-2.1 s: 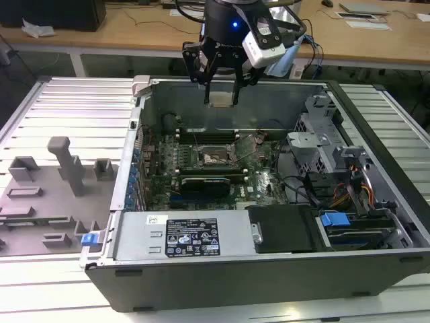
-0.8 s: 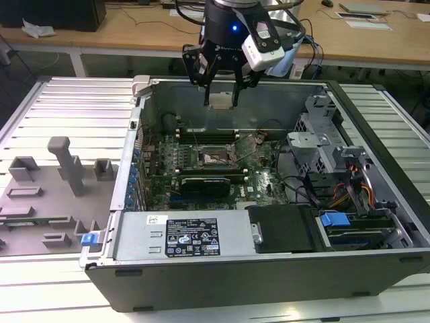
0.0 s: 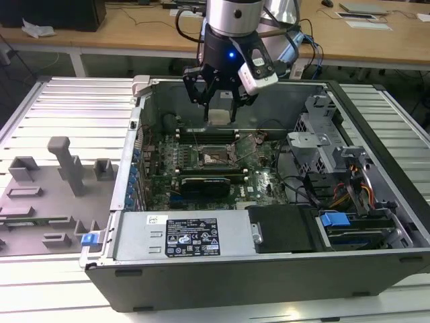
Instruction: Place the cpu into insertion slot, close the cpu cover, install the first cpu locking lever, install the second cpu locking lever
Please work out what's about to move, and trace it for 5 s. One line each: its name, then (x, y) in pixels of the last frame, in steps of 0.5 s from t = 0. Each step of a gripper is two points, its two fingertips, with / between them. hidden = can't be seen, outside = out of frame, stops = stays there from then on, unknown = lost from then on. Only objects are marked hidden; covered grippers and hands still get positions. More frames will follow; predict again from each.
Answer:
silver CPU chip: (219, 117) (219, 121) (218, 126) (218, 127) (219, 128) (219, 129) (220, 130) stops
gripper: (232, 120)/(210, 120) (231, 125)/(209, 125) (231, 129)/(209, 128) (232, 131)/(210, 128) (232, 132)/(210, 128) (233, 133)/(212, 128) (233, 134)/(213, 128) (234, 136)/(214, 128) stops

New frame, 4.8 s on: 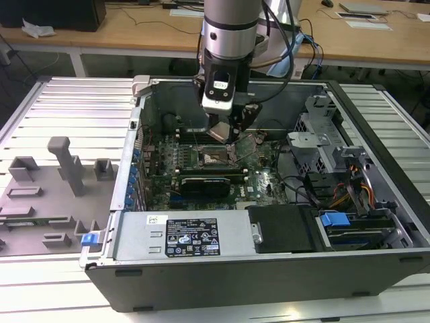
silver CPU chip: (220, 133) (220, 133) (220, 134) (221, 134) (222, 135) (222, 136) (223, 137) (223, 139) (222, 141) (222, 143) (221, 145)
gripper: (234, 139)/(217, 128) (234, 140)/(218, 129) (233, 142)/(220, 129) (233, 143)/(221, 130) (233, 144)/(222, 130) (232, 145)/(223, 131) (231, 146)/(224, 132) (230, 149)/(226, 134) (229, 153)/(227, 138) (227, 154)/(225, 139) (224, 155)/(222, 141)

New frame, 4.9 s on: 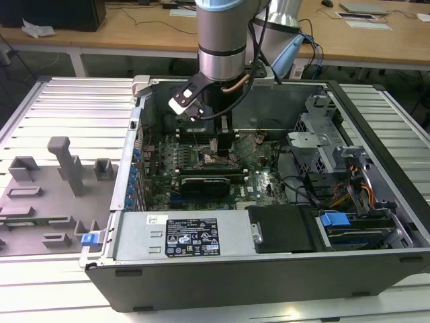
silver CPU chip: (221, 145) (219, 146) (217, 148) (217, 150) (216, 152) stops
gripper: (224, 155)/(223, 141) (222, 155)/(220, 141) (221, 157)/(219, 143) (220, 159)/(219, 145) (219, 161)/(218, 147) stops

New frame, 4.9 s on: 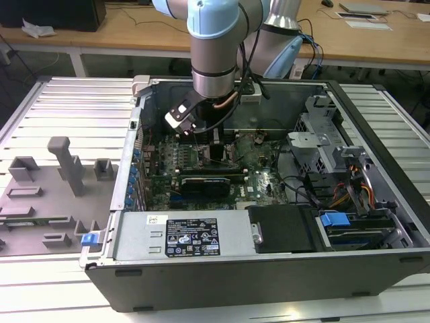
gripper: (218, 163)/(217, 147) (218, 163)/(217, 147) (218, 164)/(217, 148) (218, 164)/(217, 149) (218, 163)/(217, 148) (218, 163)/(217, 147) (218, 160)/(217, 151) (218, 157)/(217, 154) stops

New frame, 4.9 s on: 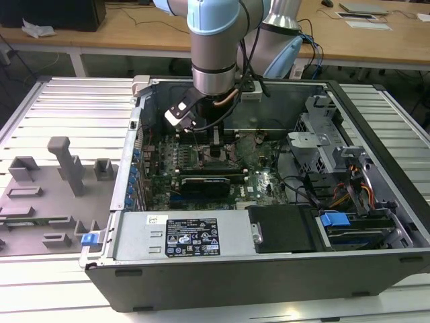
gripper: (217, 155)/(217, 155) (217, 155)/(217, 155) (218, 151)/(218, 151) (219, 142)/(219, 142) (219, 139)/(219, 139) (219, 139)/(219, 139) (219, 139)/(219, 139) (220, 138)/(220, 138) (225, 138)/(225, 138) (229, 138)/(229, 138) (233, 138)/(233, 138)

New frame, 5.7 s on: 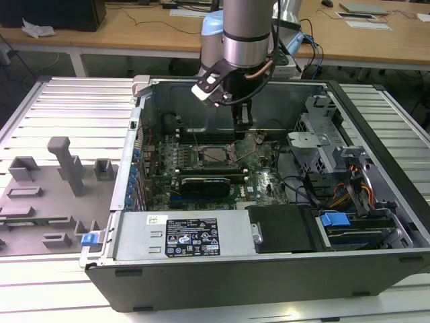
metal CPU socket cover: (245, 147) (245, 147) (245, 147) (245, 147) (245, 147) (245, 147) (243, 147) (241, 146) (238, 144) (235, 144) (232, 143)
gripper: (239, 138)/(239, 138) (248, 138)/(248, 138) (258, 138)/(258, 138) (263, 138)/(263, 138) (265, 140)/(265, 140) (264, 143)/(264, 143) (263, 143)/(263, 143) (256, 143)/(256, 143) (254, 143)/(254, 143) (246, 143)/(246, 143) (239, 143)/(239, 143)

